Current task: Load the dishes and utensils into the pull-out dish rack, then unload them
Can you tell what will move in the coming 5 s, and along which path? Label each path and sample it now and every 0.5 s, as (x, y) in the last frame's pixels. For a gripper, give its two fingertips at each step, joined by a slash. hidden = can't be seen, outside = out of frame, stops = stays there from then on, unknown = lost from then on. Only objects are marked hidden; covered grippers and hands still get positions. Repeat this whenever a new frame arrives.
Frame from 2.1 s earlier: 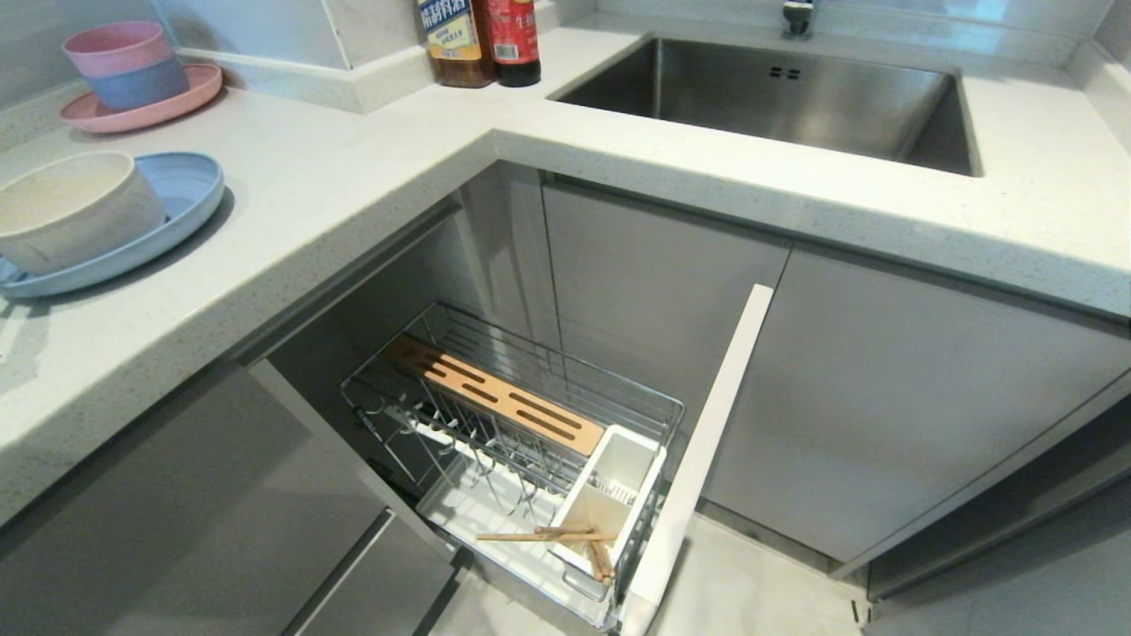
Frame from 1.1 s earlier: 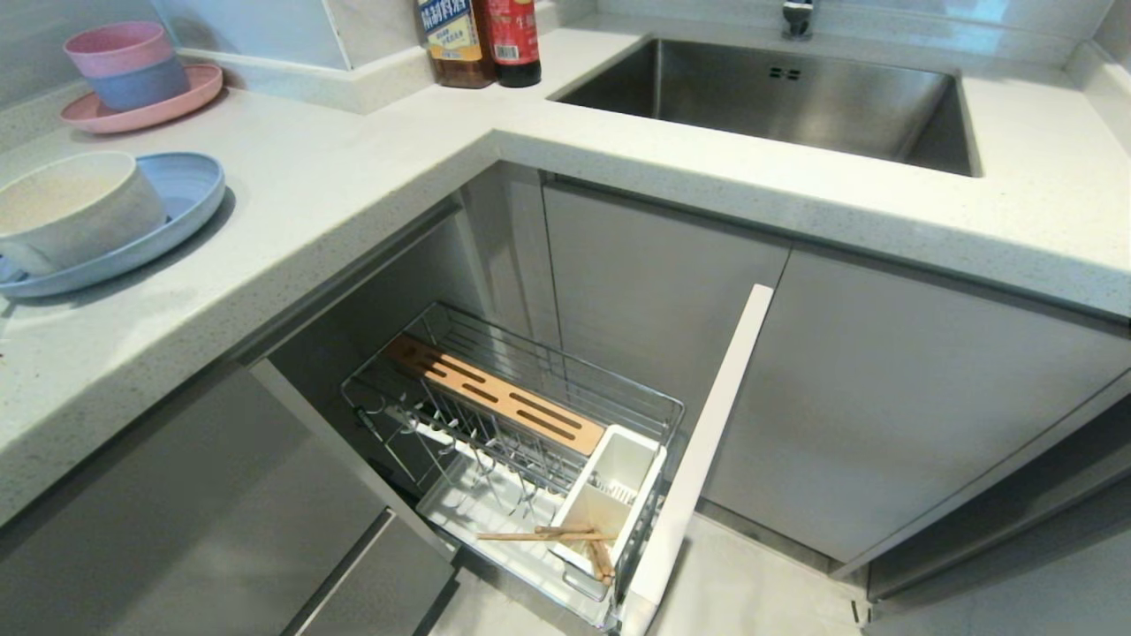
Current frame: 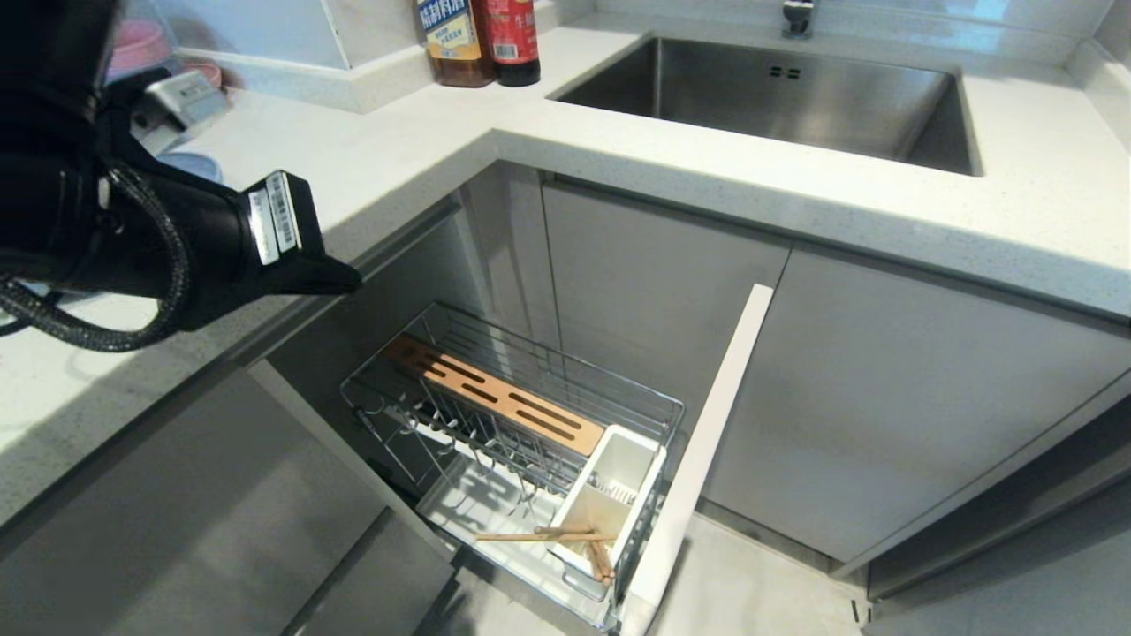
robot's left gripper: (359, 290)/(361, 290) (406, 391)/(408, 390) (449, 446)/(451, 446) (473, 504)/(474, 504) (499, 525)/(506, 525) (475, 518)/(541, 516) (484, 530)/(570, 518) (461, 566)/(558, 564) (484, 580)/(583, 570) (487, 590)/(586, 581) (485, 592)/(585, 583)

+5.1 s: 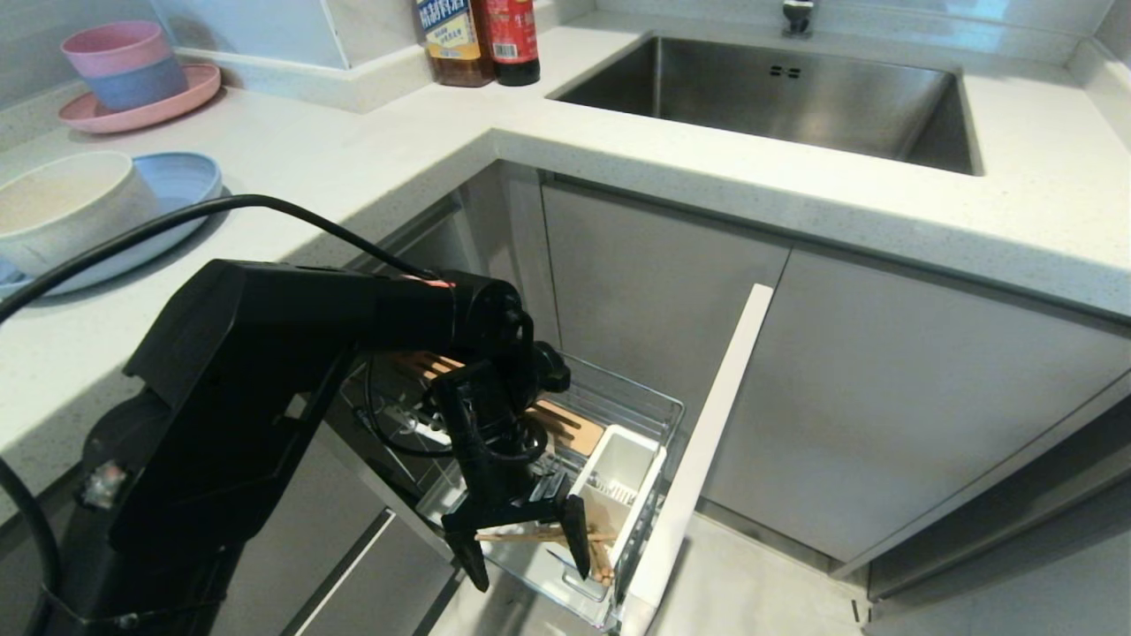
wooden chopstick: (537, 537) (537, 537) (546, 545) (545, 545) (536, 538) (525, 522) (511, 504) (482, 478) (378, 422) (178, 256) (26, 27)
robot's left gripper: (485, 592)/(584, 583) (491, 592)/(578, 583) (531, 588)/(539, 588) (531, 587)/(539, 586) (522, 595)/(531, 594) (512, 584)/(521, 584) (482, 578)/(492, 578) (452, 567)/(461, 567) (353, 558)/(362, 559) (169, 406)/(173, 404) outside

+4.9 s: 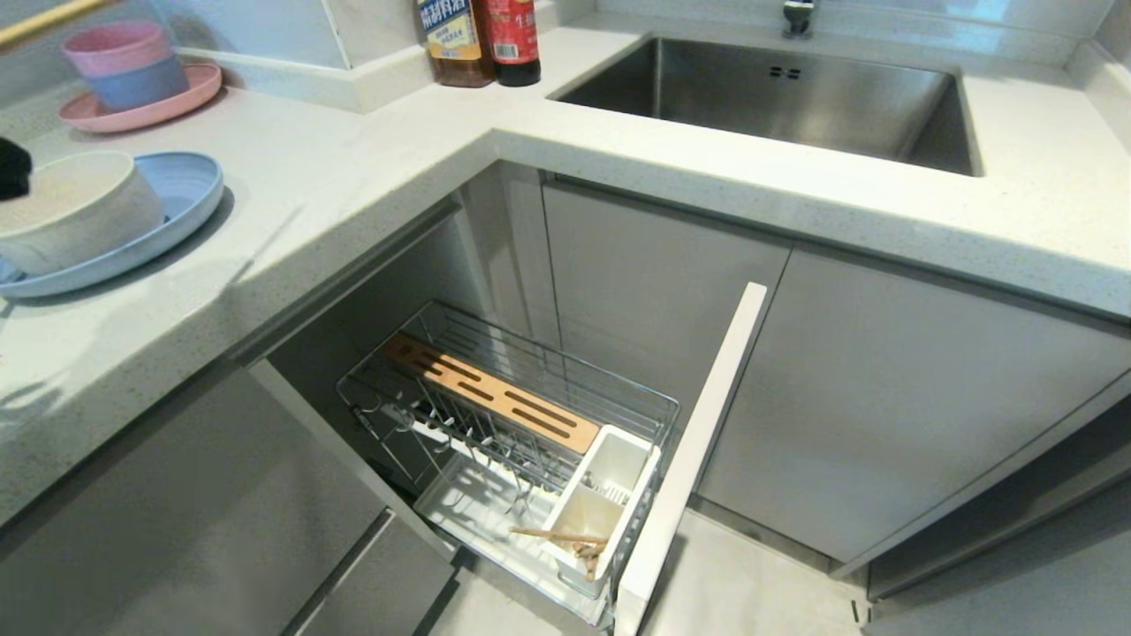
wooden chopstick: (26, 27) hidden hidden hidden hidden hidden hidden hidden (9, 320) stops
robot's left gripper: (15, 183)/(18, 173) outside outside outside outside outside outside outside outside outside outside

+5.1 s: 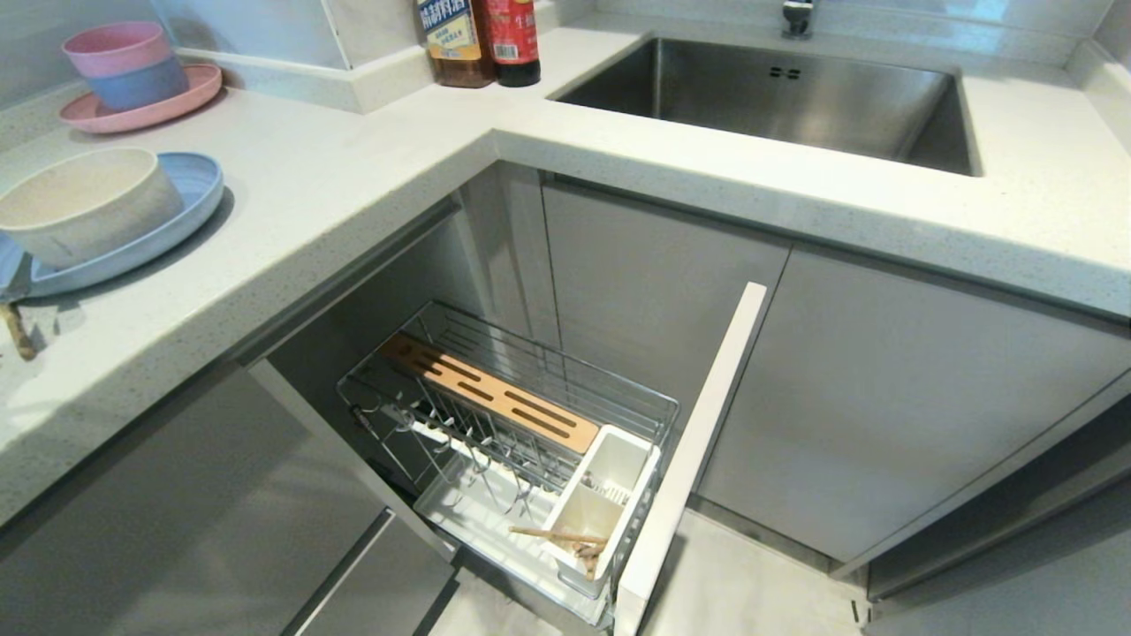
robot's left gripper: outside outside outside outside (184, 88)/(186, 86) (351, 293)/(353, 292) (439, 414)/(441, 413) (476, 482)/(490, 479) (470, 514)/(542, 499) (474, 552)/(567, 532) (448, 579)/(553, 563)

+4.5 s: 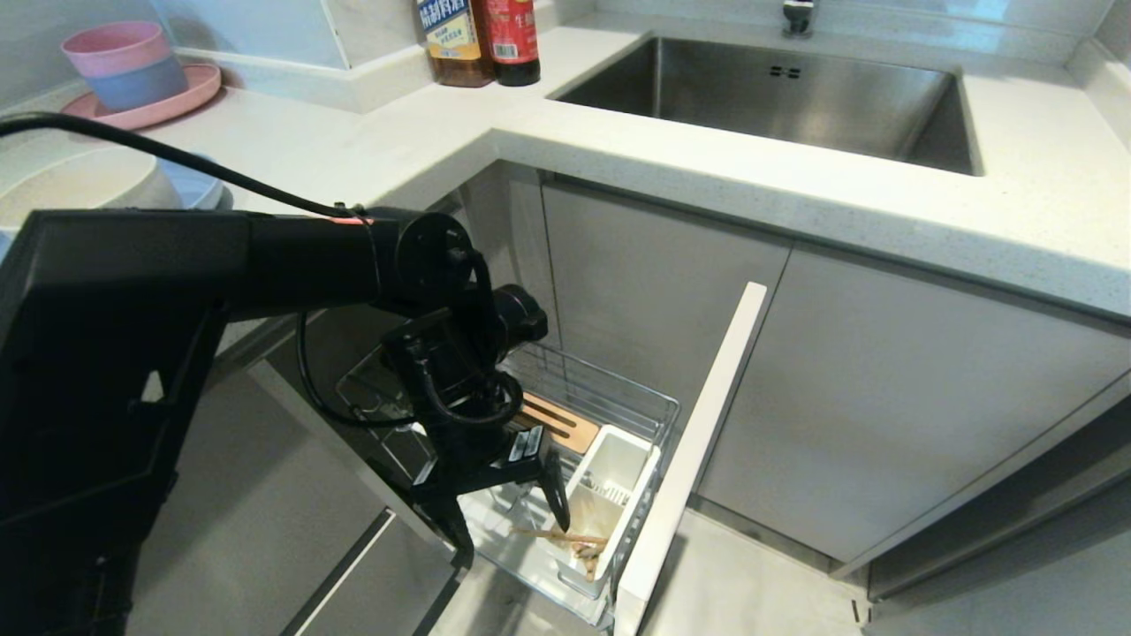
wooden chopstick: (555, 535) (555, 535) (555, 535) (548, 534) (540, 532) (523, 530) (514, 521) (495, 505) (473, 481) (413, 448) (253, 297)
pull-out dish rack drawer: (546, 450) (546, 450) (546, 450) (542, 449) (537, 448) (516, 441) stops
robot's left gripper: (471, 555)/(565, 535) (448, 580)/(553, 564) (462, 586)/(564, 569) (465, 592)/(566, 576) (508, 587)/(527, 584) (513, 584)/(520, 583) (513, 584)/(520, 582) (478, 574)/(486, 573) (449, 560)/(458, 559) (397, 554)/(407, 553) (225, 497)/(234, 497)

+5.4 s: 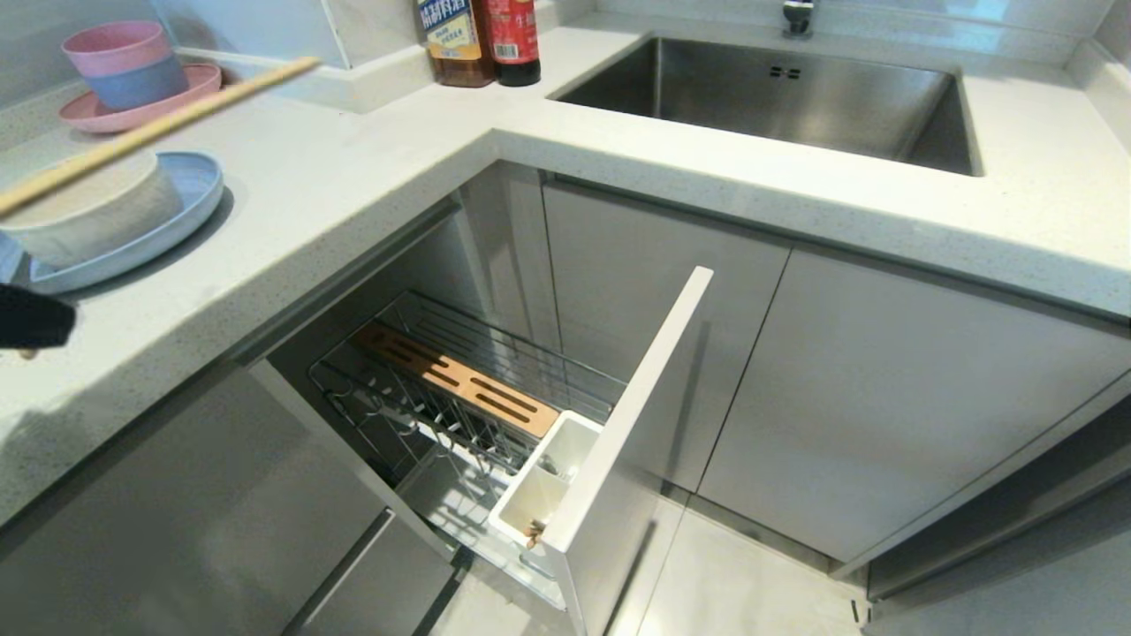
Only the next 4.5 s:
robot's left gripper: (46, 343)/(50, 340) outside outside outside outside outside outside outside stops

